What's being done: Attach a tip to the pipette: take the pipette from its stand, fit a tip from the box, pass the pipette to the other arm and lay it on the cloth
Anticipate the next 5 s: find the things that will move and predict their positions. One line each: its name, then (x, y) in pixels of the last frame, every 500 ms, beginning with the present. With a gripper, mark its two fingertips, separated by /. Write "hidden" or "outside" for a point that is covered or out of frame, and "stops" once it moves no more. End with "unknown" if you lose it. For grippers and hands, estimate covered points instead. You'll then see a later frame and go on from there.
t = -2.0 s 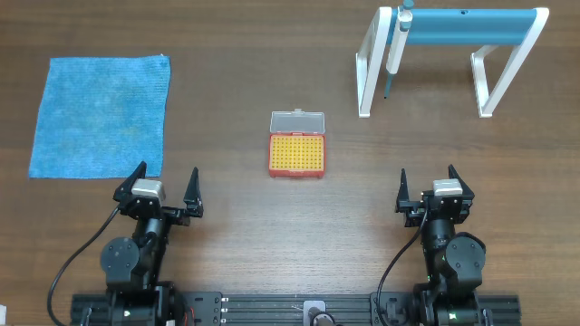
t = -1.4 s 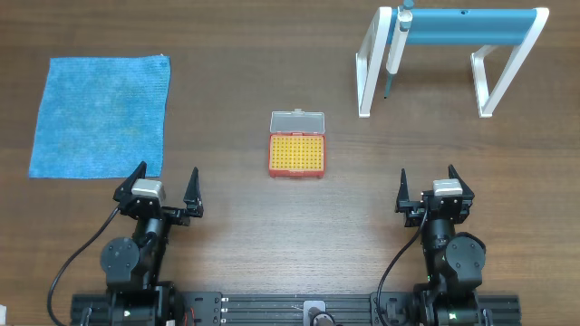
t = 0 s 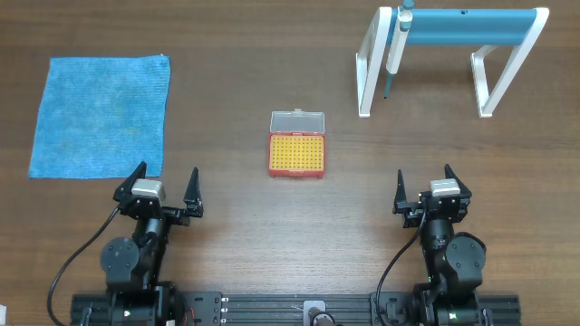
white and blue pipette: (398, 43) (398, 43) (398, 43) (398, 43) (398, 43) (398, 43) (399, 43) (415, 42) stops
robot's right gripper: (400, 169)/(443, 163) (401, 107)/(445, 99) (391, 73)/(430, 70) (390, 50)/(428, 49) (391, 51)/(429, 50) (390, 46)/(428, 45) (388, 40)/(426, 39) (404, 40)/(408, 40) stops

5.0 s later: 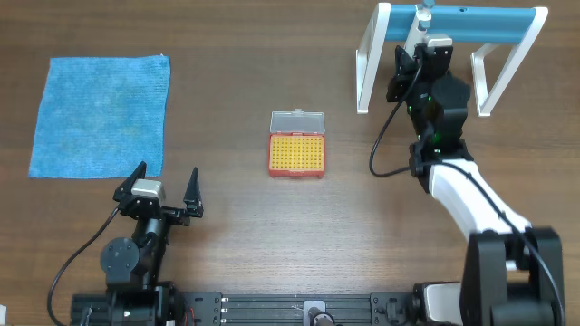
white and blue pipette: (414, 40) (370, 120) (338, 123) (307, 126) (299, 118) (299, 117) (296, 113) (295, 113) (295, 114) (298, 108) (303, 99)
robot's right gripper: (401, 40)/(406, 39) (343, 117)/(348, 113) (303, 150)/(307, 145) (287, 133)/(291, 129) (284, 125)/(287, 121) (286, 122)/(289, 118) (284, 119)/(287, 115) (283, 120)/(287, 117) (283, 120)/(286, 116) (282, 119)/(285, 116) (287, 107)/(291, 103)

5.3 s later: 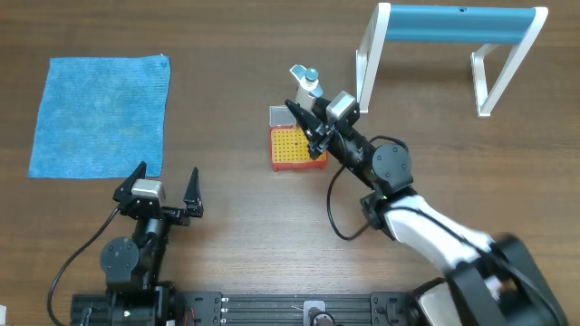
white and blue pipette: (306, 93) (306, 135) (305, 177) (304, 177) (304, 174) (304, 174) (308, 176) (311, 178) (314, 180) (267, 150) (221, 124)
robot's left gripper: (146, 163)/(195, 168) (146, 163)/(195, 168) (146, 163)/(195, 168) (220, 188)/(226, 188) (224, 166)/(221, 163) (300, 133)/(297, 141) (316, 153)/(308, 172) (315, 156)/(313, 160) (326, 163)/(325, 168) (286, 125)/(286, 126) (211, 100)/(211, 98)
robot's right gripper: (288, 99)/(292, 95) (290, 178)/(293, 173) (291, 193)/(294, 188) (289, 192)/(292, 189) (289, 192)/(291, 189) (289, 192)/(291, 189) (289, 192)/(291, 189) (289, 192)/(291, 189) (280, 203)/(298, 180) (305, 178)/(327, 163) (354, 151)/(376, 139)

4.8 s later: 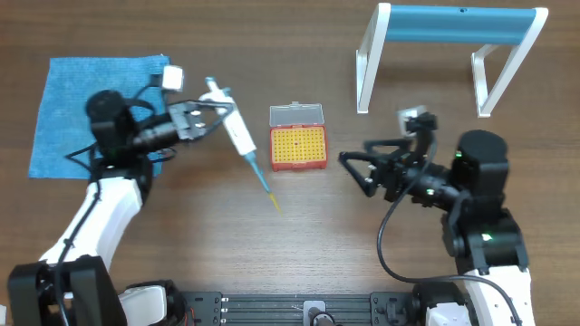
white and blue pipette: (238, 131) (202, 140) (124, 118) (82, 101) (88, 109) (97, 115) (96, 117) (92, 118) stops
robot's left gripper: (233, 106)/(233, 104) (186, 107)/(188, 103) (98, 91)/(106, 87) (87, 86)/(96, 85) (74, 93)/(83, 92) (94, 98)/(102, 98) (93, 98)/(106, 98) (75, 96)/(117, 95) (18, 73)/(78, 65) (24, 163)/(101, 155) (85, 252)/(150, 247)
robot's right gripper: (341, 155)/(363, 143) (354, 152)/(376, 140) (353, 158)/(373, 152) (355, 161)/(375, 163) (357, 158)/(377, 163) (358, 157)/(378, 163) (358, 157)/(378, 162) (361, 152)/(383, 156) (386, 143)/(423, 139) (395, 202)/(437, 190) (413, 216)/(457, 213)

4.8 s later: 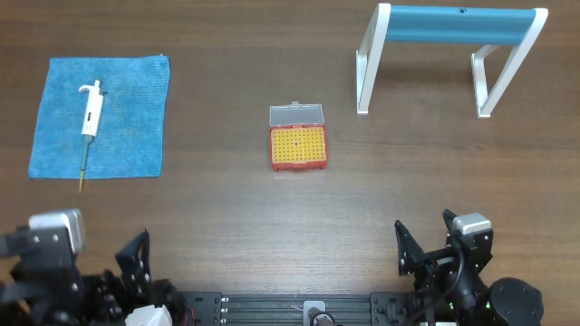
robot's left gripper: (79, 239)/(144, 233) (87, 251)/(151, 247) (93, 242)/(157, 243) (96, 123)/(164, 138) (119, 152)/(175, 158) (143, 164)/(190, 167) stops
robot's right gripper: (399, 221)/(443, 210) (418, 219)/(461, 221) (418, 219)/(461, 221) (418, 219)/(461, 221) (418, 219)/(461, 221) (418, 219)/(461, 221) (418, 219)/(461, 221) (429, 197)/(474, 199) (415, 161)/(457, 161) stops

